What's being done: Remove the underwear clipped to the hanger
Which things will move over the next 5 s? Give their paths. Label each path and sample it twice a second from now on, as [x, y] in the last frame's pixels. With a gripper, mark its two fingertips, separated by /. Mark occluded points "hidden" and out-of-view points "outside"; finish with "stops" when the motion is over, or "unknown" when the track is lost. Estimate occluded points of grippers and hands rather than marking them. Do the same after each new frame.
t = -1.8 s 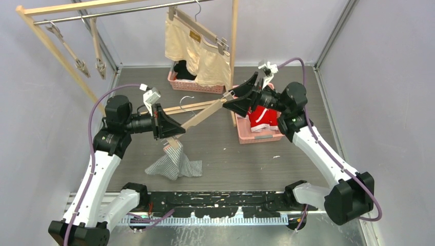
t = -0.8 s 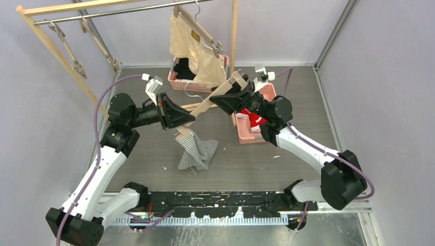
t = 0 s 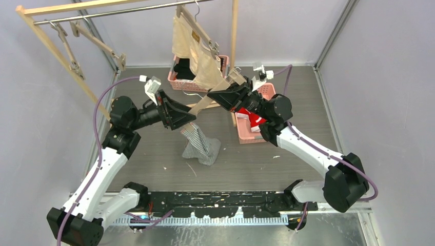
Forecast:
grey striped underwear: [201, 146] [202, 146] [205, 149] [211, 158] [212, 160] [212, 160] [212, 160] [212, 160] [212, 160] [212, 158] [212, 143]
wooden clip hanger: [211, 97] [212, 98] [215, 97] [215, 97] [214, 97] [212, 97] [208, 92] [190, 88] [161, 92] [150, 90] [151, 70]
robot's left gripper: [192, 109]/[196, 116] [191, 113]/[195, 120] [194, 119]/[195, 120] [194, 114]/[196, 119] [195, 112]/[197, 116] [198, 116]/[198, 117] [194, 114]/[194, 115] [171, 110]/[172, 111] [143, 119]/[145, 119] [145, 112]/[146, 112] [144, 91]/[146, 91]
robot's right gripper: [208, 92]/[209, 90] [211, 92]/[211, 90] [213, 92]/[213, 90] [213, 92]/[213, 90] [213, 93]/[213, 91] [210, 91]/[210, 90] [208, 97]/[210, 85] [195, 117]/[202, 104] [205, 165]/[214, 153] [213, 165]/[217, 160] [215, 147]/[215, 147]

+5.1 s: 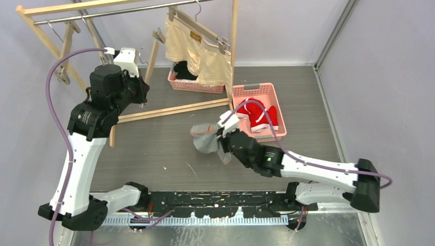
grey striped underwear: [211, 139] [258, 94] [253, 108] [250, 113] stops
wooden clip hanger: [151, 64] [149, 57] [152, 57] [151, 54] [145, 44] [129, 32] [125, 31] [123, 31] [123, 32] [124, 38] [122, 37]
robot's left gripper: [145, 86]/[147, 86] [143, 81]/[144, 81] [144, 80]/[146, 80] [146, 77]/[148, 78] [141, 69]/[143, 69] [128, 54]/[130, 54] [124, 52]/[125, 52] [124, 45]/[126, 44] [120, 51]/[130, 50] [98, 47]/[111, 46] [119, 53]/[123, 53]
robot's right gripper: [219, 132]/[219, 131] [269, 91]/[269, 91] [261, 99]/[262, 99] [255, 104]/[265, 104] [259, 99]/[266, 99] [254, 103]/[261, 103] [253, 104]/[258, 104] [251, 106]/[256, 105] [247, 107]/[252, 106] [246, 107]/[252, 106] [253, 87]/[255, 87]

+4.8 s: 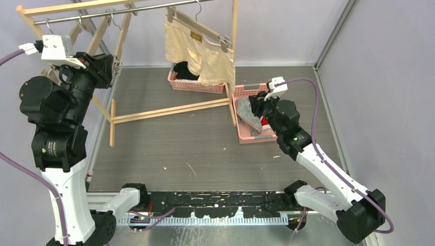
wooden clip hanger: [123, 35] [121, 39] [118, 41] [116, 41] [112, 42] [113, 41] [114, 40] [115, 39] stops
beige underwear: [200, 54] [200, 54] [199, 54] [195, 60] [194, 57] [195, 55] [198, 54] [204, 51] [195, 56] [192, 58] [197, 58]
robot's left gripper: [108, 53]/[112, 53] [159, 58]/[162, 60] [167, 50]/[173, 52] [169, 40]/[175, 42] [173, 31]/[188, 35] [165, 23]/[181, 27] [171, 24]/[183, 27] [175, 26]/[187, 29] [174, 26]/[187, 29] [176, 24]/[189, 27] [186, 25]/[198, 28]
robot's right gripper: [250, 96]/[253, 95] [246, 71]/[246, 71] [218, 75]/[219, 75] [202, 85]/[203, 85] [207, 92]/[207, 92] [210, 96]/[210, 96] stops

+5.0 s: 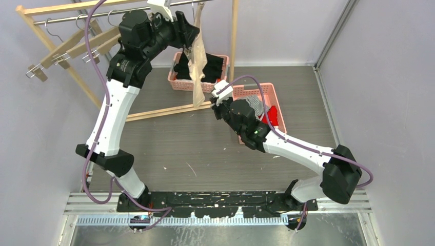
beige underwear: [197, 58] [196, 55] [196, 52] [199, 52] [196, 50] [196, 50] [189, 49] [184, 60] [174, 90] [174, 131] [191, 138]
wooden clip hanger: [195, 26] [194, 26] [195, 25] [196, 24] [194, 24] [191, 24] [185, 24] [177, 35] [170, 66] [173, 111] [194, 118]
robot's left gripper: [187, 25]/[199, 28] [188, 29]/[197, 32] [186, 32]/[195, 35] [191, 34]/[193, 35] [189, 31]/[191, 31] [186, 31]/[188, 32] [179, 31]/[182, 32] [171, 43]/[174, 44] [164, 73]/[166, 74] [165, 121]/[167, 122] [185, 123]/[186, 125]
robot's right gripper: [211, 98]/[211, 98] [211, 100]/[212, 99] [212, 100]/[213, 100] [213, 101]/[213, 101] [214, 102]/[214, 102] [214, 103]/[214, 102] [213, 103]/[214, 103] [212, 105]/[212, 104] [213, 104]/[214, 104] [234, 92]/[244, 85] [226, 106]/[230, 95]

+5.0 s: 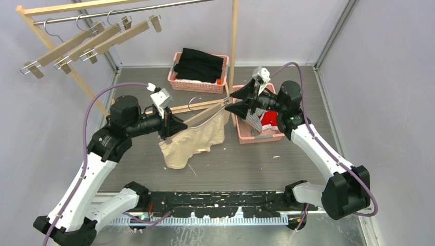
beige underwear: [193, 139] [196, 137] [198, 135] [195, 138] [172, 157] [192, 149] [195, 146] [203, 145] [208, 144] [210, 143] [211, 141]
wooden clip hanger: [196, 118] [197, 118] [198, 117] [201, 114] [202, 112] [204, 106] [210, 94] [215, 90] [217, 90] stops
robot's left gripper: [185, 123]/[187, 125] [188, 122]/[189, 124] [188, 121]/[189, 123] [190, 120]/[191, 122] [190, 118]/[191, 120] [192, 113]/[192, 114] [198, 105]/[199, 107] [204, 105]/[205, 106] [205, 102]/[208, 105] [190, 106]/[198, 115] [201, 116]/[205, 120]
robot's right gripper: [226, 107]/[230, 95] [225, 102]/[226, 98] [225, 102]/[227, 96] [226, 105]/[225, 99] [226, 108]/[226, 92] [226, 99]/[228, 86] [214, 98]/[213, 84] [213, 89]/[212, 78] [212, 84]/[211, 82] [213, 87]/[213, 84] [214, 88]/[214, 85]

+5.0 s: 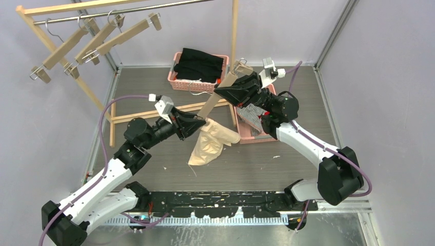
beige underwear: [211, 141] [214, 147] [214, 147] [214, 147] [214, 147] [214, 147] [213, 148] [212, 148] [213, 137] [238, 104] [262, 101]
wooden clip hanger: [220, 92] [220, 92] [220, 92] [220, 93] [204, 84] [188, 88] [185, 93] [183, 89] [180, 71] [181, 46] [172, 38]
robot's left gripper: [202, 117]/[205, 120] [199, 113]/[207, 126] [203, 108]/[210, 120] [210, 114]/[211, 115] [200, 111]/[201, 112] [175, 109]/[177, 110] [174, 112]/[176, 113] [174, 104]/[175, 105] [172, 89]/[174, 89] [174, 66]/[176, 67] [167, 55]/[168, 56]
robot's right gripper: [214, 88]/[214, 86] [215, 88]/[215, 86] [215, 89]/[215, 86] [214, 91]/[214, 88] [213, 99]/[215, 83] [204, 130]/[214, 118] [216, 153]/[227, 144] [218, 149]/[218, 149] [215, 133]/[215, 132] [249, 96]/[249, 96] [269, 93]/[269, 93]

